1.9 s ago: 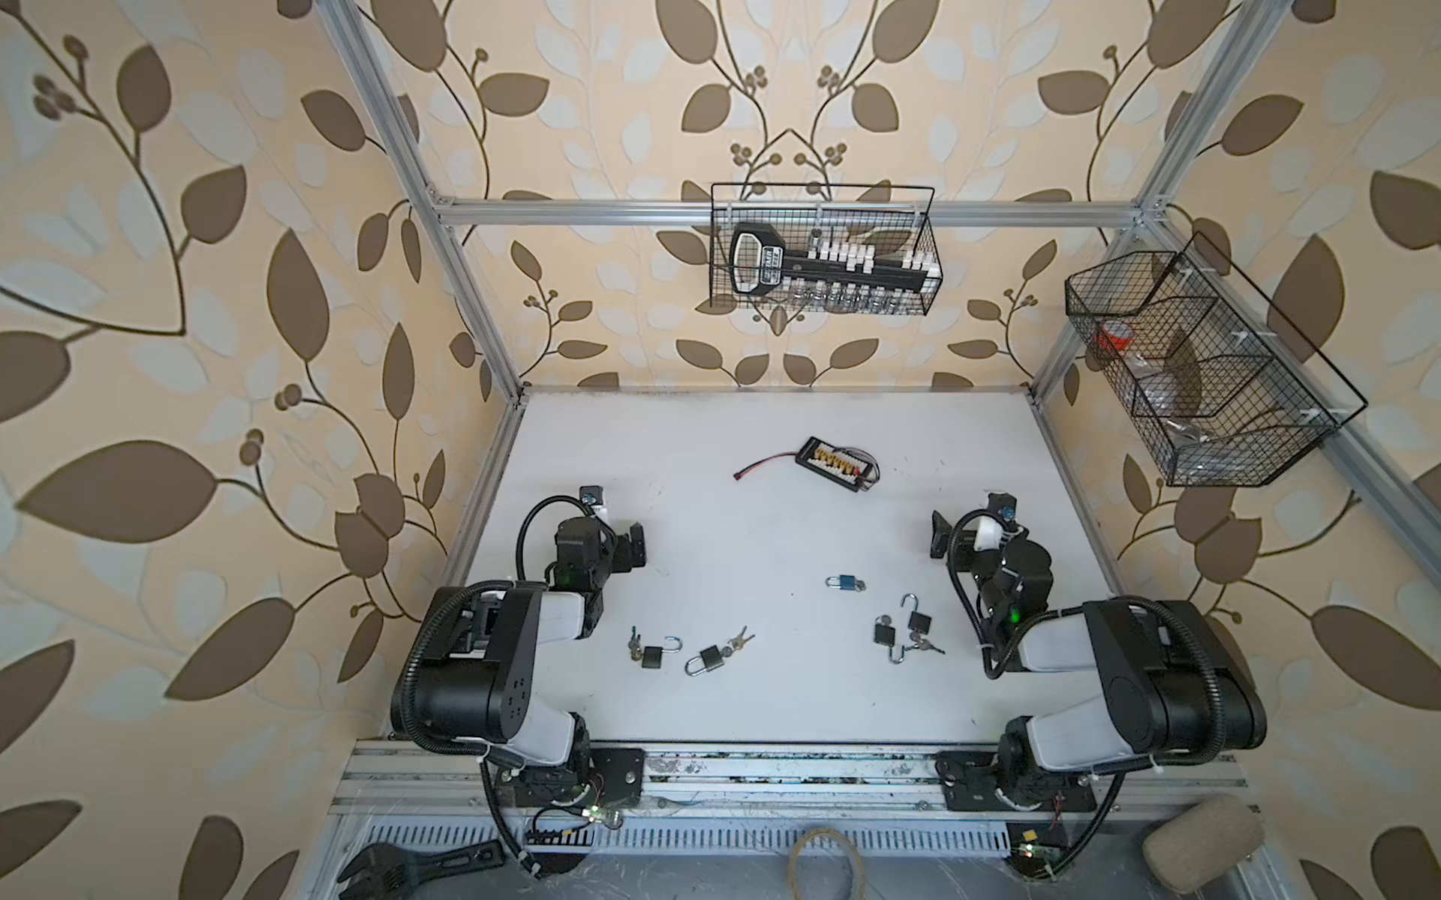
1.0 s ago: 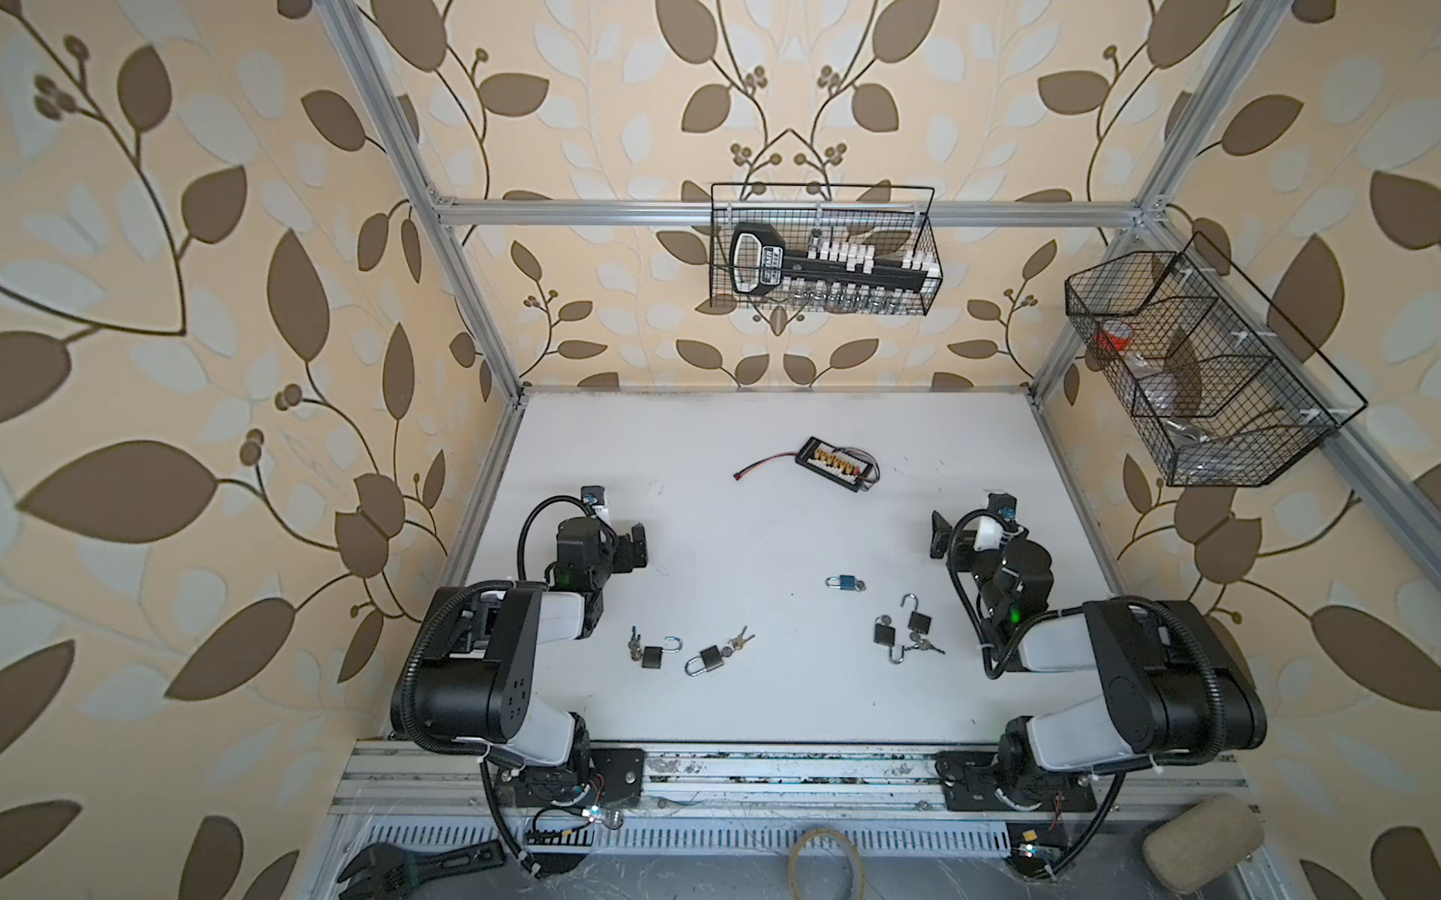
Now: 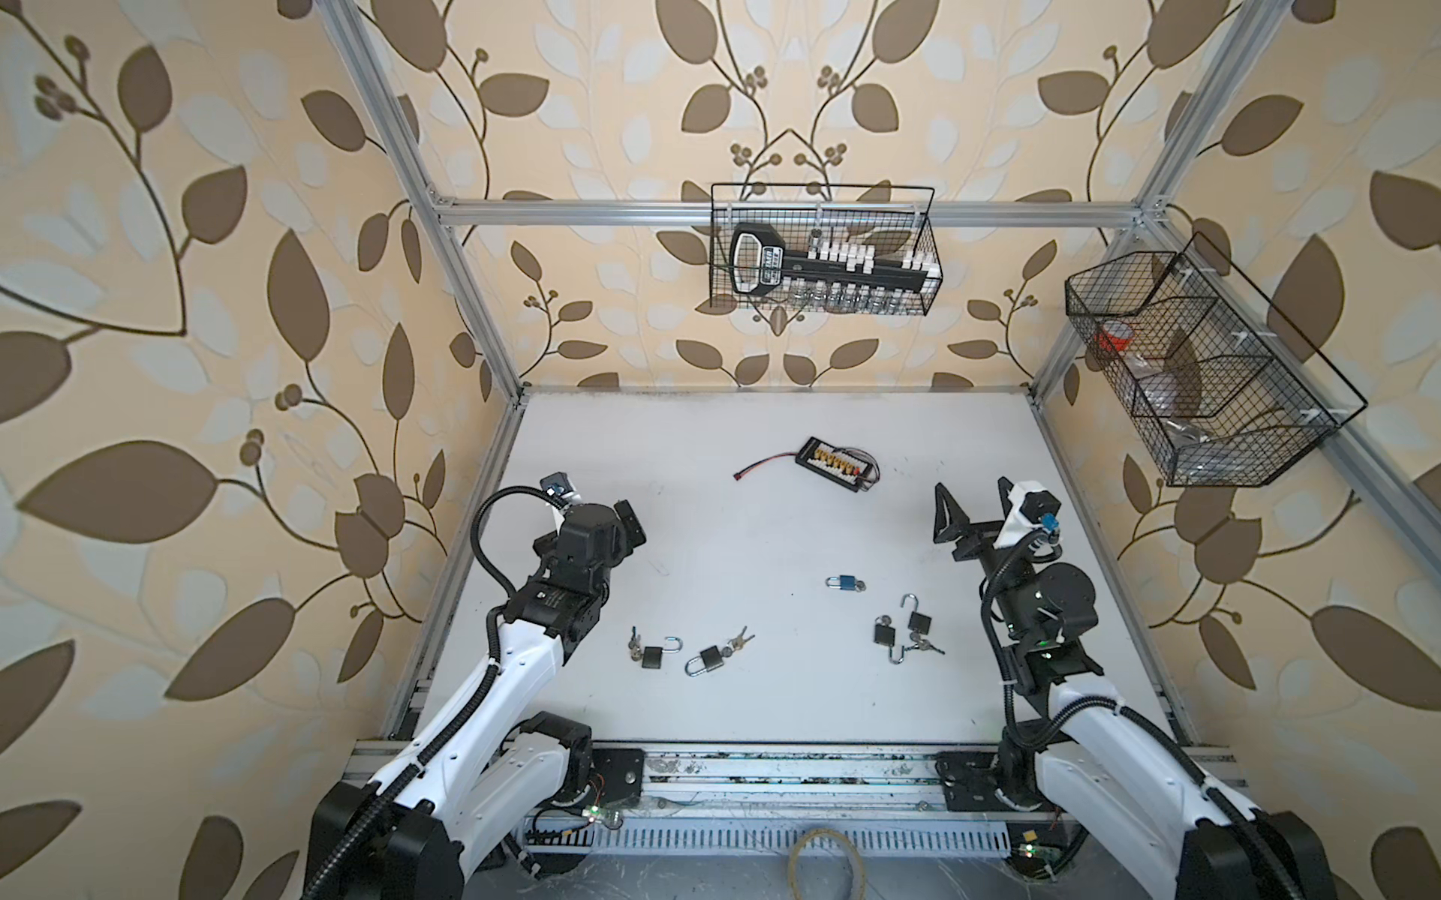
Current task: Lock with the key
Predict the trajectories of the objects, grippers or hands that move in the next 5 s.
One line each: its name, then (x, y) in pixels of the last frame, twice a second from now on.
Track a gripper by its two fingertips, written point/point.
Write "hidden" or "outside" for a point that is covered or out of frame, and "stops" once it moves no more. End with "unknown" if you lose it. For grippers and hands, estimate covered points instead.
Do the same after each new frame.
black padlock: (705, 661) (705, 661) (705, 661) (705, 661) (705, 661) (705, 661) (705, 661) (705, 661) (705, 661) (705, 661) (735, 625)
robot's left gripper: (566, 532)/(623, 508) (620, 573)/(673, 552) (633, 602)/(688, 585) (624, 600)/(675, 575) (616, 602)/(656, 565) (604, 584)/(647, 548) (593, 590)/(642, 557) (589, 602)/(640, 569) stops
robot's right gripper: (941, 486)/(998, 480) (922, 482)/(965, 491) (803, 569)/(837, 542) (765, 566)/(797, 522) (740, 610)/(742, 557) (734, 649)/(720, 617) (730, 672)/(716, 641) (724, 675)/(711, 644) (719, 672)/(707, 641) stops

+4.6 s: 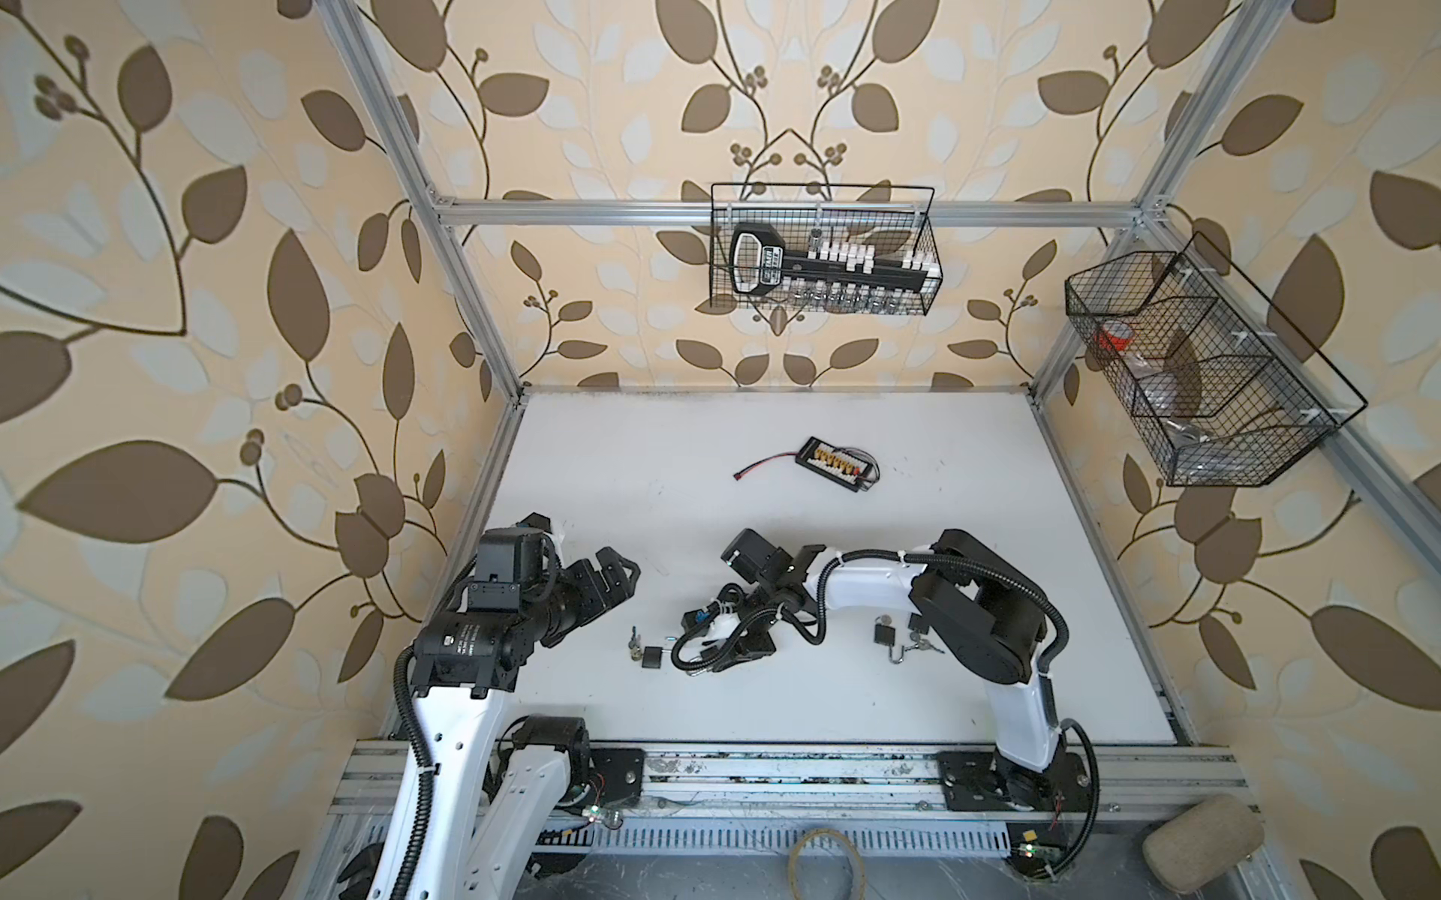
black padlock: (705, 661) (742, 616) (780, 570) (817, 524) stops
robot's left gripper: (586, 604)/(637, 571) (582, 597)/(635, 566) (594, 547)/(646, 524) (707, 485)/(764, 502) (764, 449)/(803, 500) (789, 494)/(804, 545) (798, 516)/(804, 552) (800, 528)/(804, 548) (802, 537)/(803, 542) (804, 533)/(804, 535) (804, 521)/(805, 524)
robot's right gripper: (715, 669)/(707, 645) (716, 665)/(710, 648) (742, 579)/(744, 561) (823, 532)/(827, 524) (834, 525)/(836, 517) (824, 539)/(821, 529) (826, 543)/(821, 534) (824, 544)/(819, 535) (823, 545)/(818, 535) (832, 539)/(827, 514) (820, 535)/(820, 506)

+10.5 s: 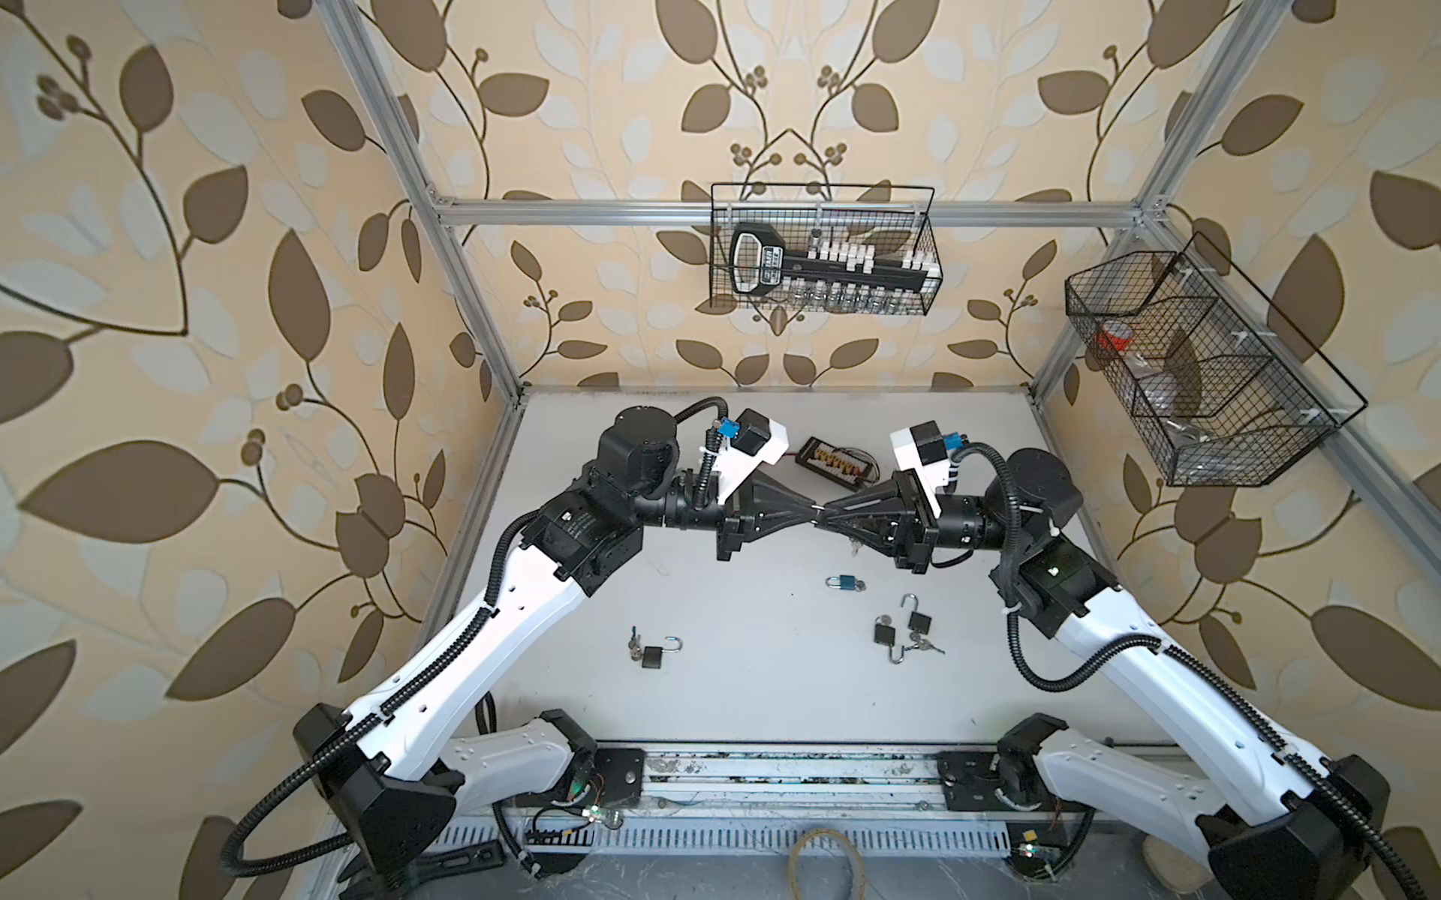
black padlock: (822, 515) (824, 533) (818, 528) (817, 529) (815, 529) (813, 527) (784, 500) (736, 511) (736, 539) (751, 554) (756, 562)
silver keys on ring: (856, 542) (847, 549) (847, 545) (847, 551) (844, 550) (839, 549) (855, 515) (883, 513) (883, 516) (868, 531) (865, 538)
robot's left gripper: (816, 514)/(816, 516) (812, 528)/(812, 531) (804, 520)/(804, 522) (804, 523)/(805, 525) (804, 523)/(805, 525) (803, 523)/(803, 526) (771, 499)/(771, 501) (732, 508)/(733, 509) (739, 536)/(741, 537) (758, 549)/(759, 551) (758, 563)/(759, 564)
robot's right gripper: (828, 516)/(827, 509) (841, 525)/(839, 496) (857, 531)/(853, 507) (848, 536)/(844, 521) (842, 534)/(840, 528) (841, 533)/(841, 532) (859, 512)/(859, 511) (890, 506)/(891, 506) (890, 514)/(891, 514) (873, 528)/(873, 528) (869, 534)/(870, 533)

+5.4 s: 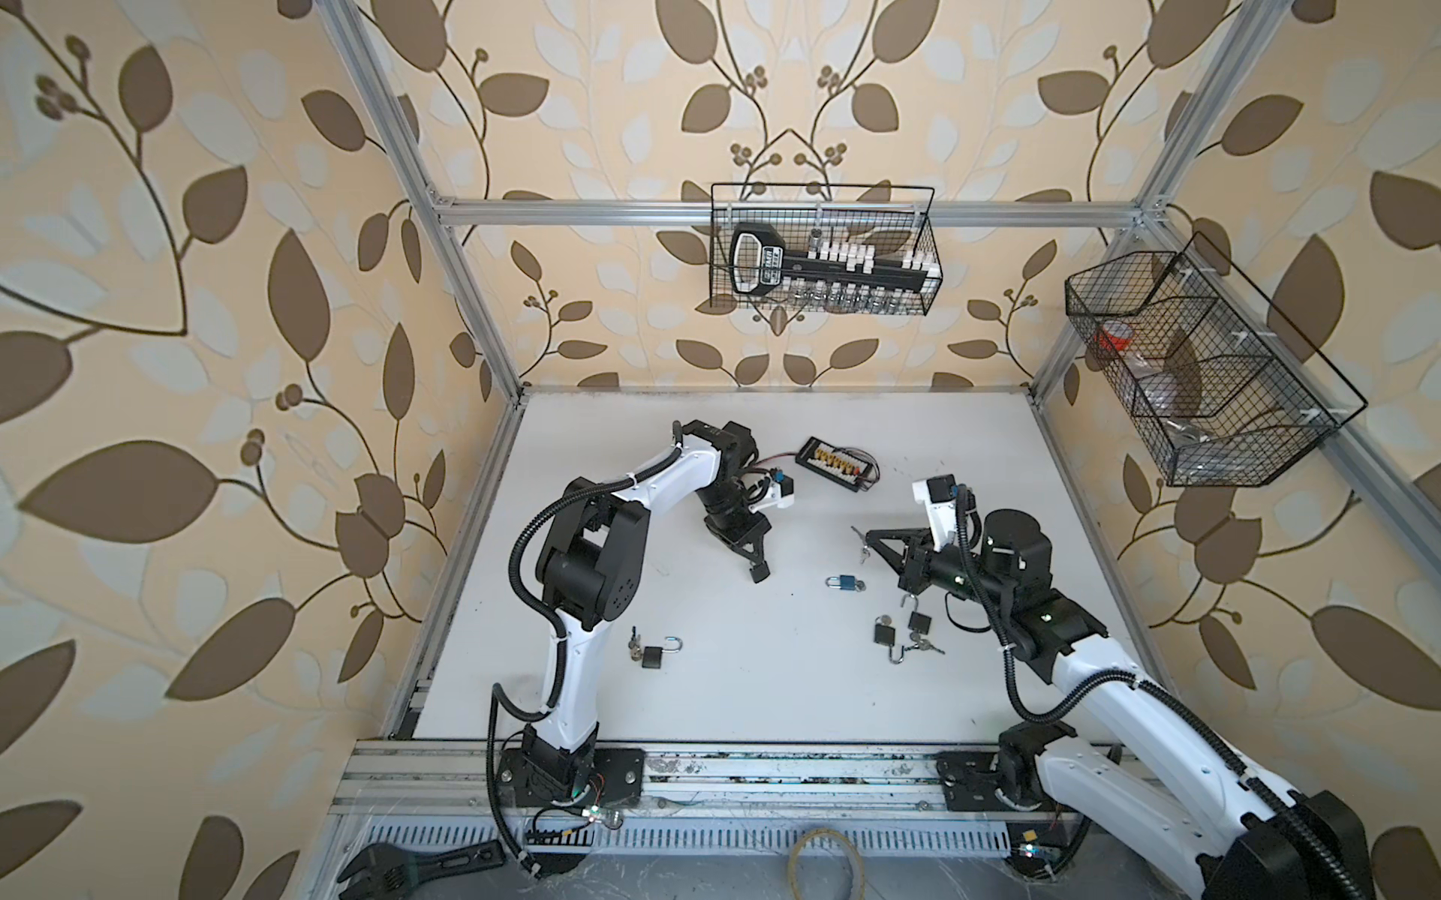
silver keys on ring: (862, 542) (860, 546) (858, 551) (858, 551) (858, 551) (858, 551) (855, 559) (804, 592) (787, 581) (776, 567) (772, 562)
robot's left gripper: (760, 561)/(762, 562) (761, 564)/(763, 565) (760, 562)/(765, 566) (755, 556)/(761, 561) (747, 551)/(754, 556) (746, 549)/(755, 556) (745, 535)/(764, 547) (702, 489)/(745, 503) (653, 562)/(708, 561) stops
robot's right gripper: (868, 536)/(869, 536) (866, 540)/(867, 539) (865, 542)/(866, 542) (864, 545)/(864, 545) (863, 546)/(864, 545) (863, 546)/(863, 546) (861, 554)/(862, 554) (804, 590)/(804, 590) (783, 573)/(783, 573) (777, 554)/(778, 553) (771, 547)/(772, 547)

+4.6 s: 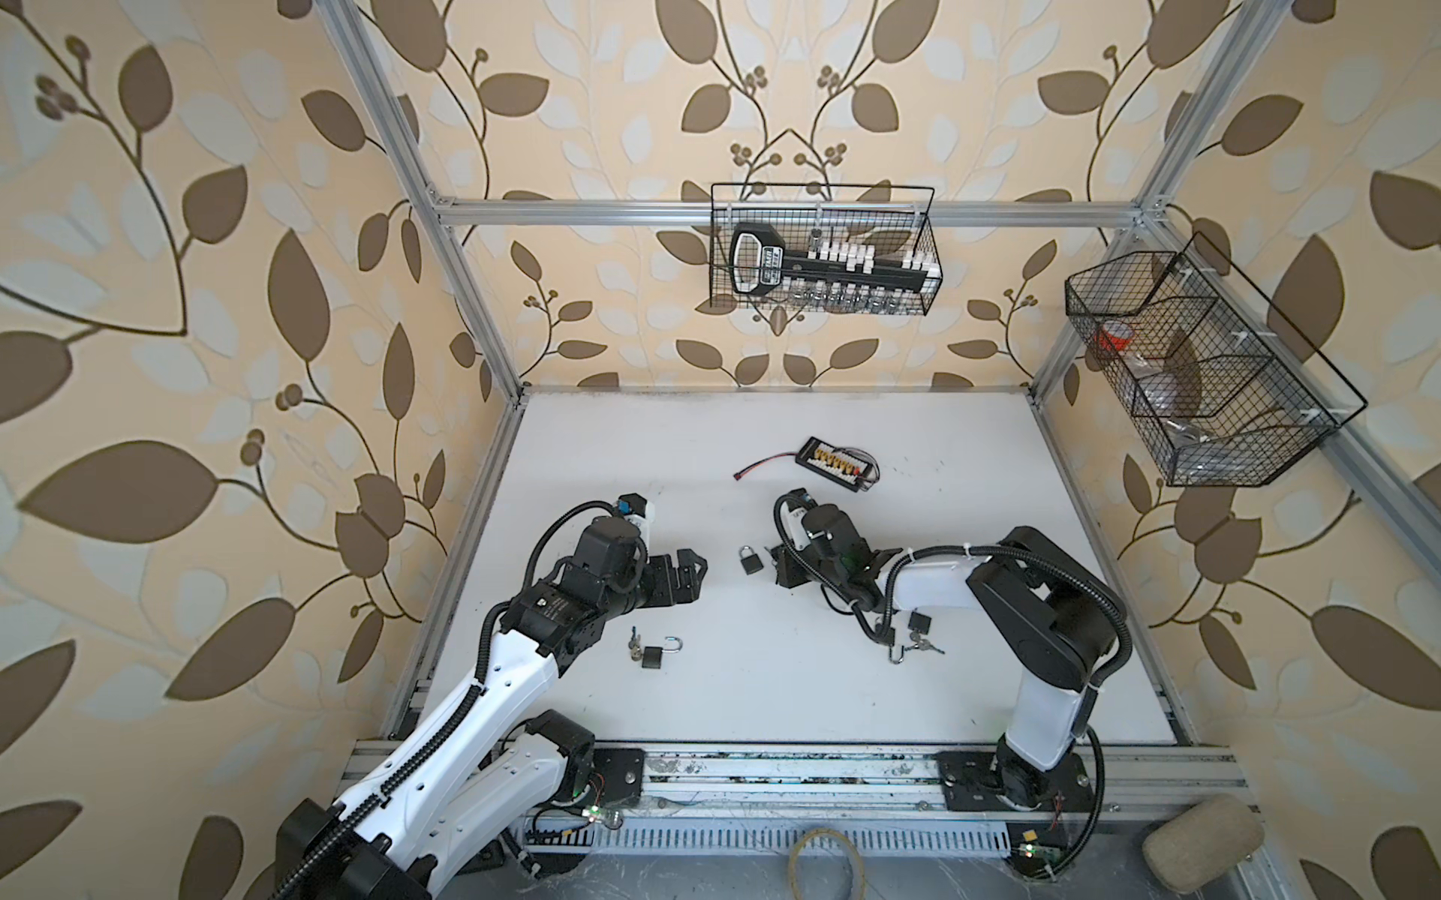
black padlock with keys: (653, 650) (653, 650) (653, 650) (653, 650) (653, 650) (665, 641) (679, 628) (699, 612) (739, 576) (779, 540) (779, 540)
robot's left gripper: (651, 571)/(705, 566) (650, 576)/(704, 570) (635, 574)/(689, 562) (589, 558)/(626, 523) (581, 562)/(612, 524) (572, 555)/(601, 515) (571, 554)/(601, 515) (592, 540)/(621, 510) (691, 530)/(719, 528) (740, 537)/(766, 554) (758, 547)/(778, 562)
robot's right gripper: (774, 551)/(775, 551) (771, 547)/(774, 546) (744, 559)/(760, 545) (682, 659)/(689, 631) (653, 666)/(658, 638) (651, 668)/(655, 645) (654, 665)/(656, 647) (709, 608)/(715, 590) (776, 564)/(780, 543) stops

